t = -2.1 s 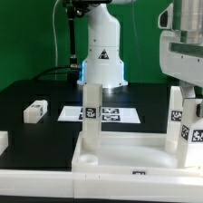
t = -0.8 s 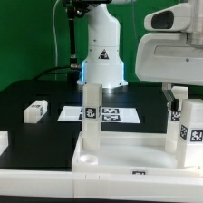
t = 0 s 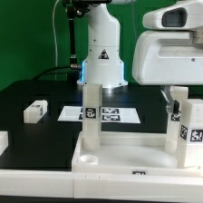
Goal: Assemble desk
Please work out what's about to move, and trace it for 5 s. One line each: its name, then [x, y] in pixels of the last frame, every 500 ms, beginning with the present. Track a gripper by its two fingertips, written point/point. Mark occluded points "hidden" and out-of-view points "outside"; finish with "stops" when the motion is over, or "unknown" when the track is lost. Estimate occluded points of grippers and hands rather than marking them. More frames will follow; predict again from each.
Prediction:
gripper: [177, 112]/outside [187, 112]/outside [185, 112]/outside [187, 112]/[201, 116] [188, 112]/[201, 116] [177, 111]/outside [175, 112]/outside [177, 114]/outside [179, 114]/outside [187, 114]/outside [184, 114]/outside

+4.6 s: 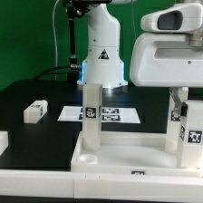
white square tabletop: [136, 159] [137, 159] [137, 159] [137, 159] [137, 159] [137, 159] [137, 159] [136, 158] [130, 155] [126, 151] [125, 152]
white table leg: [192, 135] [191, 135] [191, 135] [191, 135] [191, 135] [191, 135] [191, 135] [190, 135] [181, 135] [169, 134] [168, 134]
white table leg: [92, 114] [92, 114] [92, 114] [92, 114] [92, 114] [92, 114] [92, 114] [92, 114] [94, 110] [99, 105] [96, 106]
gripper: [186, 114]/outside [184, 114]/outside [186, 113]/[200, 117] [178, 111]/outside [171, 112]/outside [172, 114]/outside [173, 115]/outside [183, 115]/[200, 114] [179, 114]/[198, 115] [164, 112]/[182, 116] [155, 106]/[186, 113]

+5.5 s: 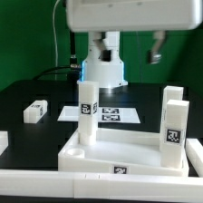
gripper: [113, 62]/[152, 63] [104, 68]/[141, 71] [47, 84]/[79, 87] [39, 89]/[71, 92] [3, 97]/[34, 102] [4, 99]/[36, 103] [1, 103]/[33, 106] [10, 107]/[41, 108] [12, 110]/[41, 109] [10, 111]/[38, 112] [13, 112]/[40, 114]

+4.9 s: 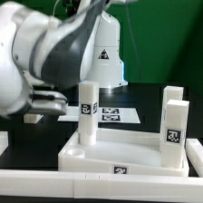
white table leg: [175, 134] [173, 135] [171, 135] stops
white table leg: [36, 111] [36, 111] [35, 111] [36, 106] [37, 96] [36, 91] [37, 89] [40, 91] [35, 96] [46, 95] [56, 96]
gripper: [13, 111]/[41, 112] [15, 114]/[41, 115] [21, 114]/[38, 115] [23, 114]/[35, 115] [27, 94]/[40, 94] [27, 93]/[41, 93] [25, 89]/[39, 89] [29, 81]/[45, 81] [25, 81]/[41, 81] [31, 75]/[48, 76] [50, 75]/[68, 75]

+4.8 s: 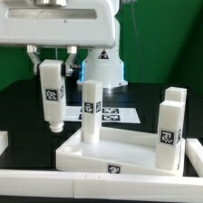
white square tabletop: [123, 154] [123, 154] [123, 154] [123, 154] [123, 154] [123, 154] [123, 154] [122, 153] [119, 153] stops
white table leg: [170, 135] [170, 135] [170, 135] [170, 135] [170, 135] [169, 136] [169, 136] [165, 136] [163, 135] stops
white table leg: [53, 95] [59, 98] [66, 102] [69, 105] [72, 109] [74, 113] [73, 116] [73, 118] [70, 119] [69, 118] [69, 118]
gripper: [39, 75]/[56, 76] [52, 77]/[71, 77] [59, 82]/[78, 82] [56, 83]/[75, 84] [65, 88]/[83, 89] [65, 91]/[83, 92] [65, 94]/[83, 95] [65, 99]/[82, 100] [64, 99]/[81, 101] [54, 98]/[91, 102] [48, 89]/[88, 92]

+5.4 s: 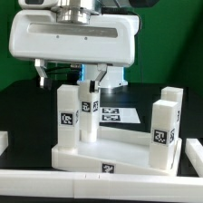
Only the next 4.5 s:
white square tabletop: [119, 153] [119, 153] [119, 153] [119, 153] [120, 153] [121, 153] [123, 154] stops
white table leg: [163, 135] [163, 135] [163, 135] [163, 135] [164, 135] [164, 136] [166, 137] [168, 137] stops
white table leg: [90, 108] [90, 108] [90, 108] [90, 108] [91, 108] [94, 108] [96, 109] stops
white table leg: [170, 117] [170, 117] [170, 117] [170, 117] [171, 118] [174, 119] [176, 119] stops
white table leg: [69, 118] [69, 118] [69, 118] [68, 118] [68, 118] [69, 118] [71, 118] [73, 118] stops
gripper: [49, 88]/[89, 91] [49, 96]/[87, 96] [48, 99]/[84, 99] [58, 99]/[75, 99] [58, 99]/[74, 100] [64, 98]/[73, 102] [70, 98]/[72, 103] [70, 97]/[73, 106] [64, 98]/[83, 106] [56, 99]/[88, 105]

